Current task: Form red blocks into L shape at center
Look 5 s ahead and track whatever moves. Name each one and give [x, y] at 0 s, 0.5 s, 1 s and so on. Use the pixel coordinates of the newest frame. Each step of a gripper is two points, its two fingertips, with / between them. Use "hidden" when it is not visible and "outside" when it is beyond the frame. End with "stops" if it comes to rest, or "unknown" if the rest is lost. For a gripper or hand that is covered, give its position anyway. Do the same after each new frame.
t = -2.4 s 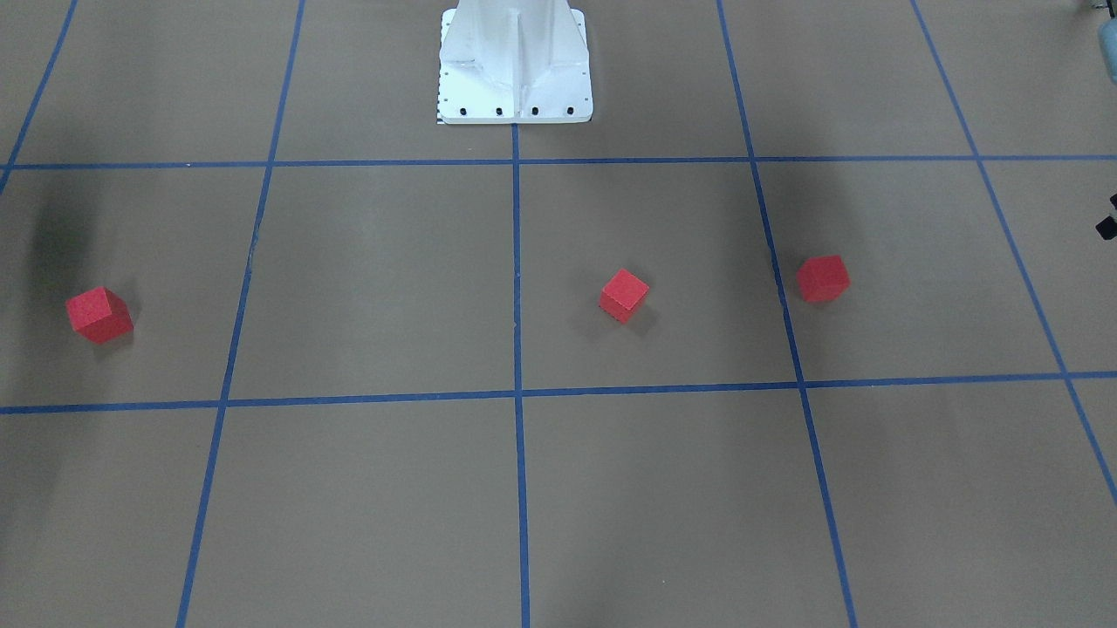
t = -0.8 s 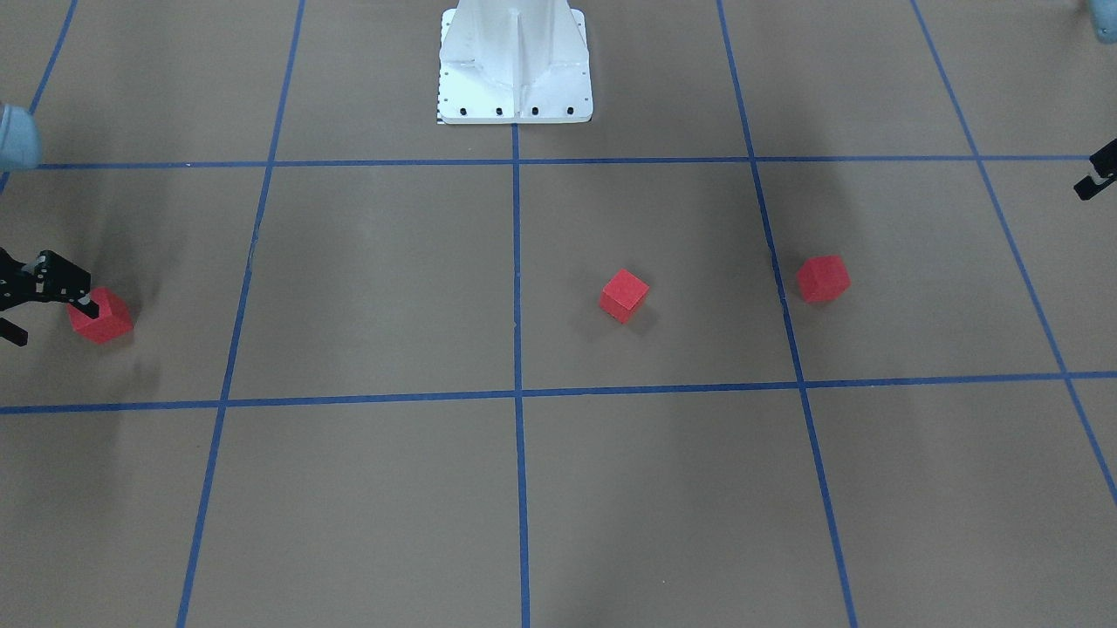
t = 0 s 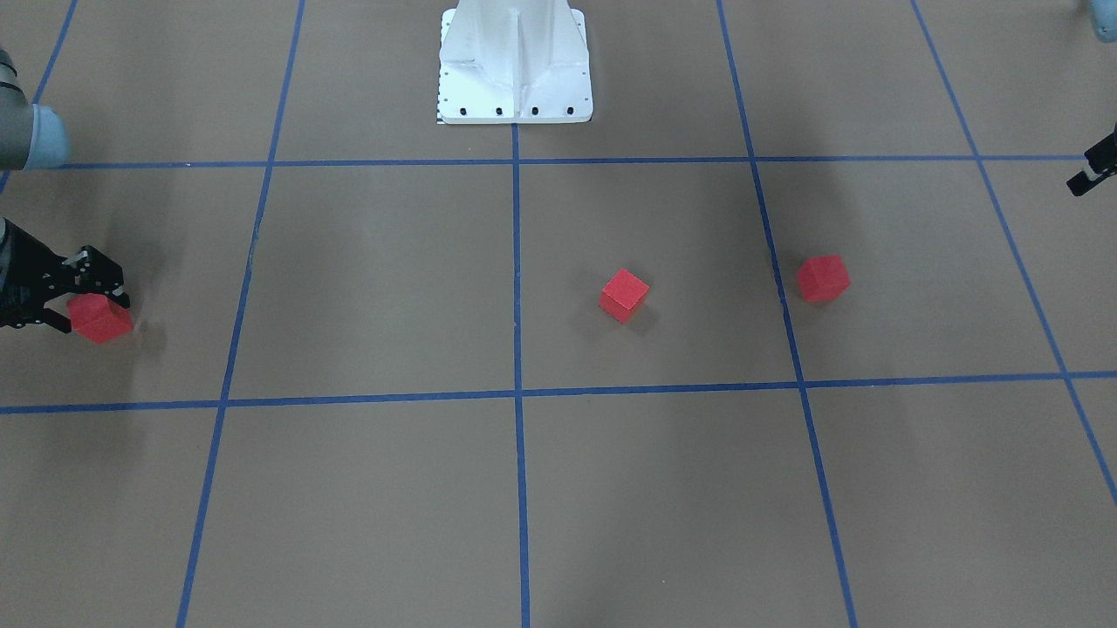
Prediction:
red cube: [100, 314] [107, 318] [163, 316] [324, 300] [475, 286] [508, 281] stops
robot's left gripper: outside/[1074, 191] outside/[1074, 190] outside/[1072, 188] outside/[1072, 191] [1103, 190]/[1050, 187] [1097, 190]/[1045, 186] [1097, 190]/[1044, 186] [1097, 189]/[1044, 185] [1096, 188]/[1043, 183] [1008, 188]/[959, 189] [808, 195]/[761, 211]
robot's right gripper: [126, 305]/[67, 330] [119, 312]/[83, 327] [157, 323]/[120, 338] [342, 317]/[306, 328] [498, 289]/[462, 292] [541, 287]/[506, 286] [536, 286]/[501, 285] [535, 285]/[501, 285] [546, 280]/[492, 281] [524, 265]/[463, 268] [404, 259]/[340, 264]

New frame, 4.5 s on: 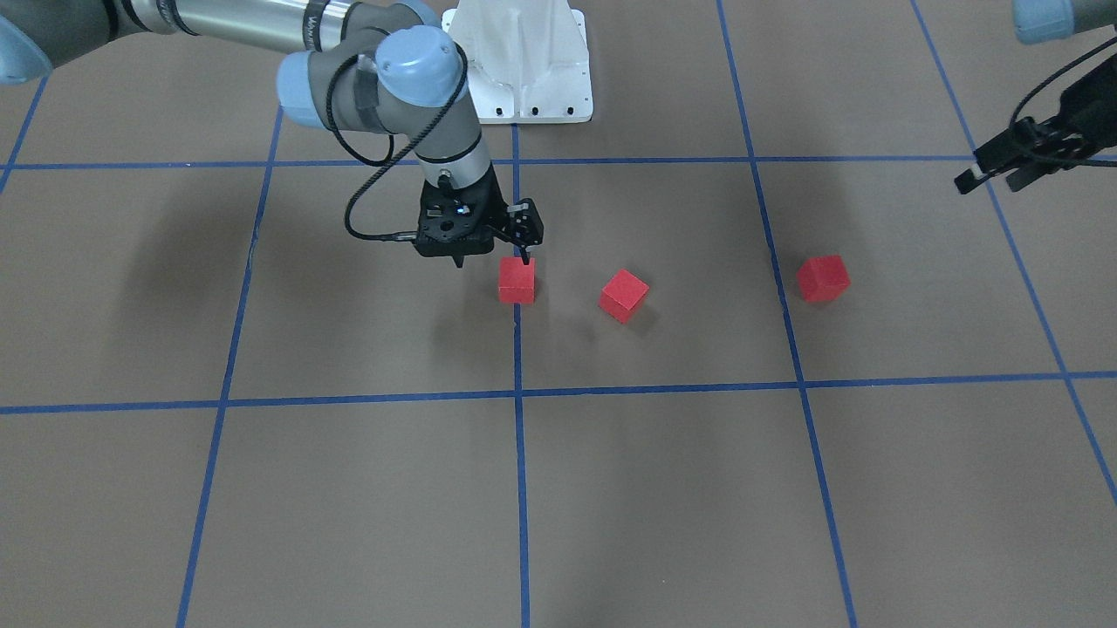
red cube: [623, 295] [623, 295] [623, 295] [623, 295] [623, 295] [623, 295] [623, 295] [612, 300] [593, 309] [574, 316] [554, 317]
robot's left gripper: [1013, 187]/[964, 188] [814, 195]/[767, 210] [675, 221]/[632, 249] [650, 260]/[610, 294] [645, 269]/[606, 303] [643, 278]/[604, 313] [646, 286]/[610, 320] [635, 296]/[613, 316] [614, 301]/[583, 311] [580, 333]/[544, 334] [550, 337]/[515, 337]
robot's right gripper: [527, 265]/[466, 268] [407, 259]/[344, 264] [339, 261]/[275, 264] [301, 257]/[235, 261] [296, 258]/[230, 261] stops

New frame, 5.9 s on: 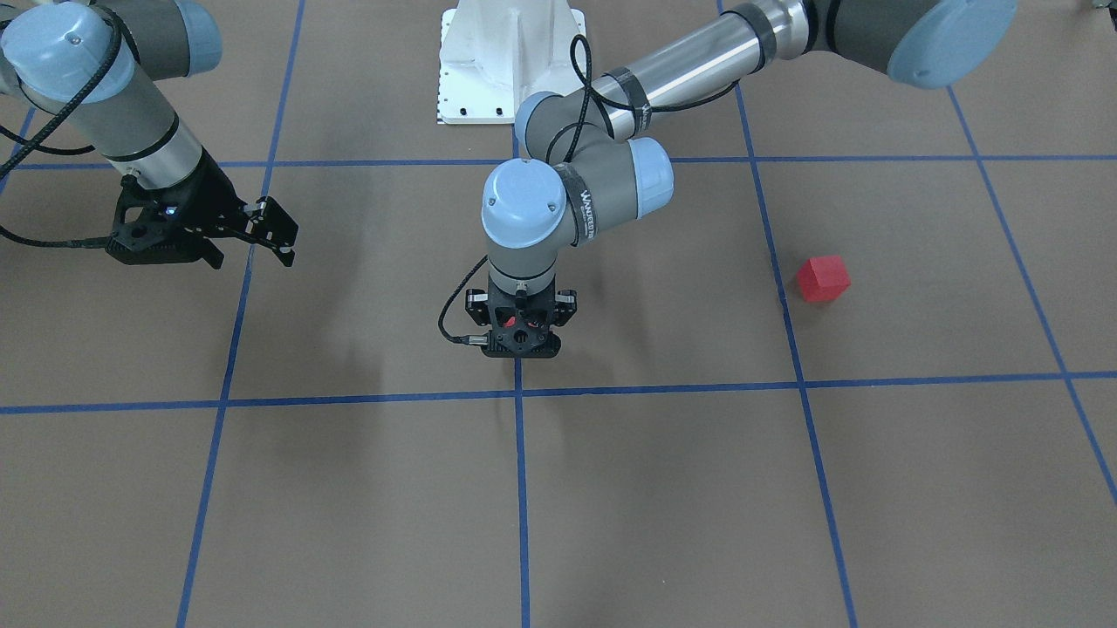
robot's left gripper: [538, 330]/[504, 329] [530, 326]/[495, 325] [530, 323]/[495, 322] [530, 321]/[496, 320] [531, 322]/[496, 321] [532, 322]/[497, 321] [531, 322]/[497, 321] [532, 323]/[498, 322] [533, 322]/[499, 322] [537, 322]/[497, 321] [550, 312]/[487, 311]

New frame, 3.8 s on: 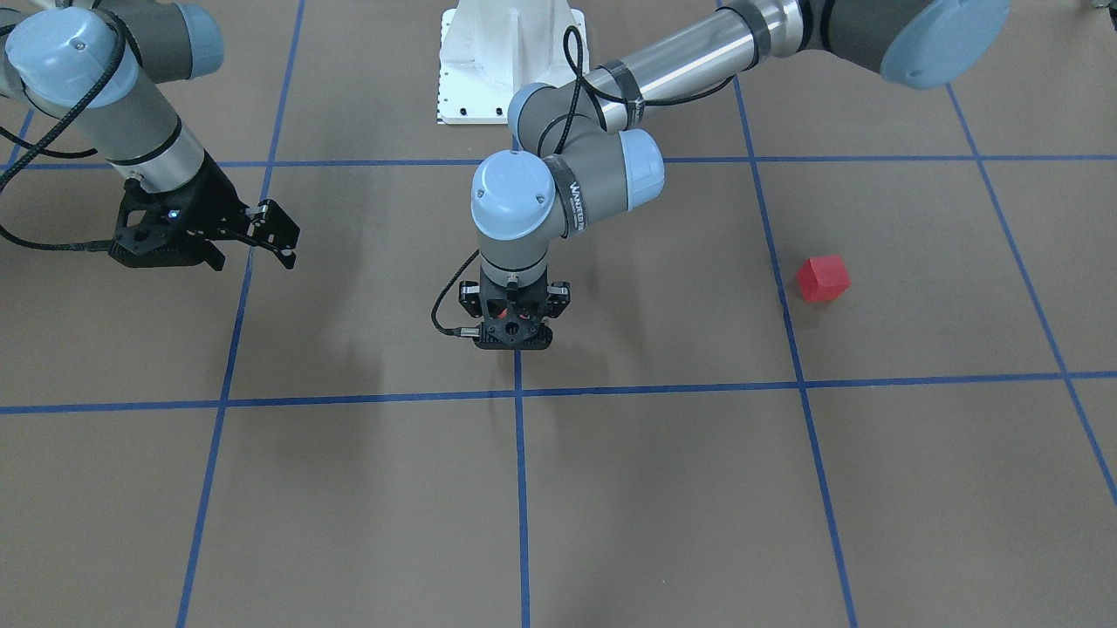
robot's left gripper: [533, 323]/[498, 322] [534, 322]/[500, 322] [547, 319]/[486, 318] [607, 288]/[544, 285] [781, 261]/[718, 261] [869, 265]/[809, 270] [872, 286]/[815, 292] [865, 291]/[811, 299] [862, 292]/[812, 300] [854, 290]/[810, 298] [845, 287]/[805, 293]

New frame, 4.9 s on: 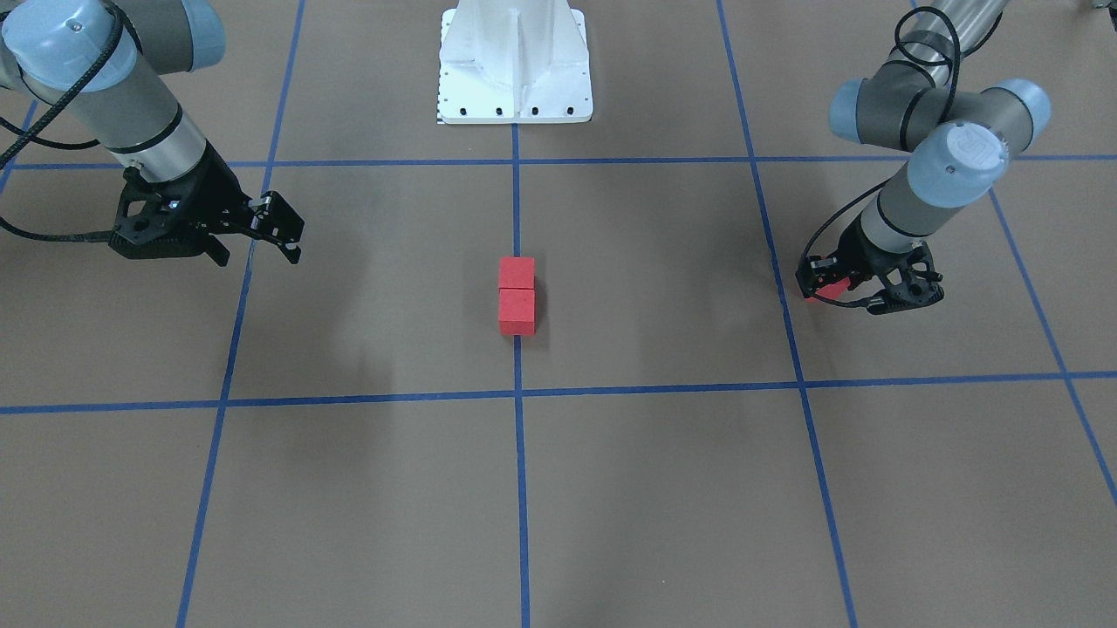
red cube: [826, 277] [786, 273] [747, 269] [696, 280] [633, 308] [590, 317] [566, 310] [559, 309] stops
robot's left gripper: [847, 287]/[805, 294] [835, 282]/[804, 287] [801, 266]/[770, 274] [698, 287]/[679, 312] [638, 312]/[628, 343] [592, 300]/[588, 333] [579, 294]/[576, 327] stops

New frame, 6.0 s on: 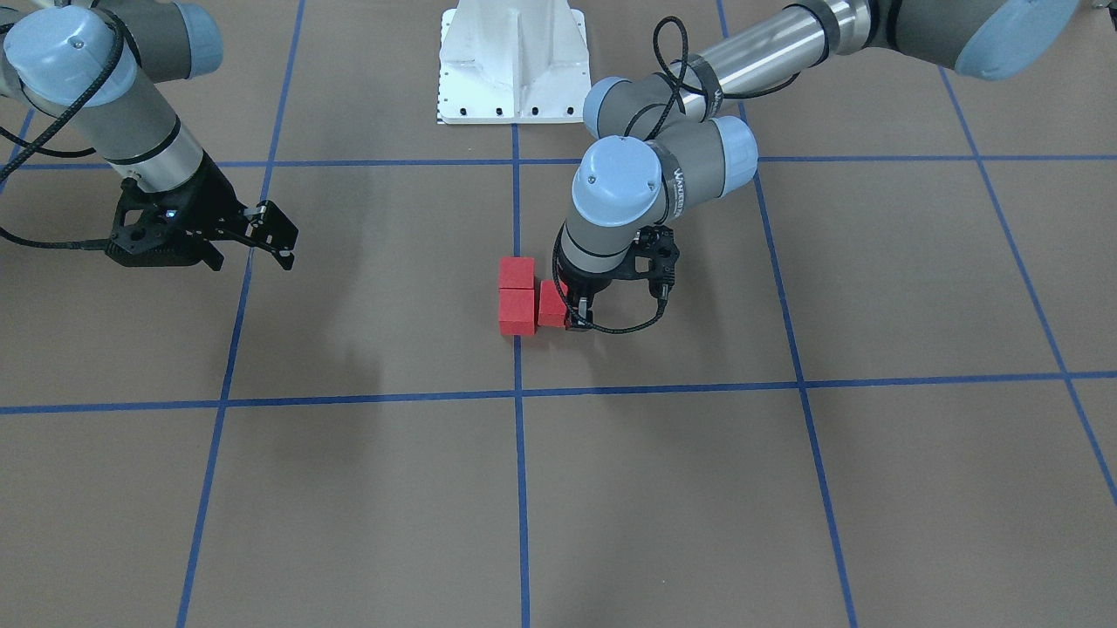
robot's left gripper: [572, 289]/[571, 321] [568, 292]/[566, 325] [566, 295]/[564, 327] [565, 295]/[564, 327] [567, 280]/[564, 336] [569, 274]/[566, 331] [587, 263]/[585, 318] [581, 253]/[577, 306] [579, 252]/[574, 305] [583, 252]/[578, 306] [614, 235]/[604, 287]

